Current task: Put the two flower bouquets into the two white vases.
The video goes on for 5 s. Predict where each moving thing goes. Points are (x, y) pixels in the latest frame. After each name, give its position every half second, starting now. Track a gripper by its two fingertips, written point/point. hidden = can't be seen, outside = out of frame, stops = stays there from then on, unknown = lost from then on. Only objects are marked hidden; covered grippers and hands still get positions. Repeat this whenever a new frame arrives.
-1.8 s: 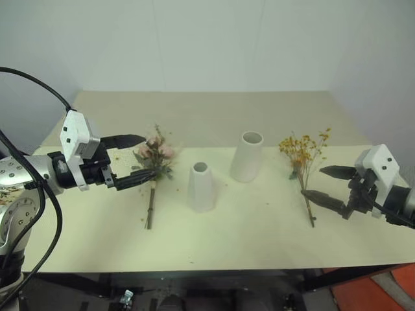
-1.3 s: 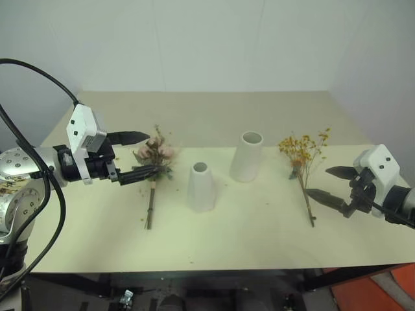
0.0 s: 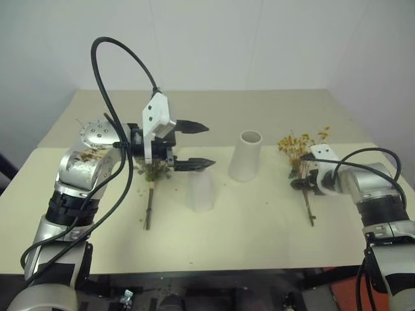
yellow flower bouquet: (303, 165) (307, 155) (340, 56) (325, 32) (294, 60) (274, 82) (275, 98) (278, 115) (268, 117) stops
left gripper: (209, 130)/(216, 162) (204, 126)/(212, 159) (190, 126)/(200, 156) (180, 128)/(193, 156) (177, 129)/(191, 157) (177, 129)/(190, 157) (175, 132)/(189, 160) (166, 137)/(182, 162) (129, 140)/(153, 155) (117, 152)/(142, 160) (136, 167)/(156, 176)
right gripper: (302, 159)/(290, 185) (303, 167)/(297, 172) (323, 66)/(317, 66) (295, 52)/(290, 51) (262, 87)/(257, 87) (259, 106)/(244, 111) (270, 113)/(244, 125) (273, 121)/(251, 140) (284, 144)/(268, 170) (281, 156)/(271, 187) (270, 153)/(263, 185)

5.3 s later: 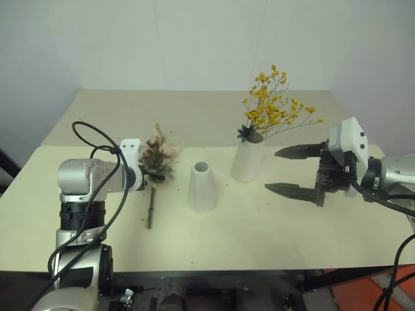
pink rose bouquet: (156, 167) (155, 161) (145, 131) (101, 10) (171, 21) (188, 38) (197, 48) (196, 55) (199, 69) (203, 84) (204, 99)
left gripper: (143, 168)/(165, 178) (151, 170)/(164, 176) (149, 145)/(155, 148) (119, 30)/(124, 30) (182, 55)/(187, 58) (197, 81)/(201, 84) (205, 91)/(208, 94) (203, 98)/(207, 102) (202, 113)/(207, 117) (199, 126)/(209, 130) (193, 136)/(203, 144)
right gripper: (274, 154)/(265, 185) (277, 155)/(266, 186) (278, 155)/(266, 185) (280, 154)/(264, 182) (281, 164)/(263, 190) (282, 165)/(264, 191) (280, 167)/(263, 192) (280, 168)/(262, 193) (279, 169)/(262, 194) (280, 168)/(263, 194) (284, 165)/(267, 193)

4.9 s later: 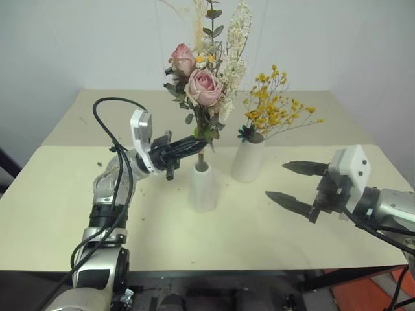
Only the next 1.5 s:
pink rose bouquet: (204, 96) (204, 110) (204, 124) (204, 135)
left gripper: (198, 135)/(208, 142) (172, 137)/(183, 150) (146, 138)/(157, 159) (115, 144)/(128, 171)
right gripper: (282, 165)/(265, 192) (292, 166)/(274, 194) (301, 168)/(284, 196) (320, 170)/(303, 198)

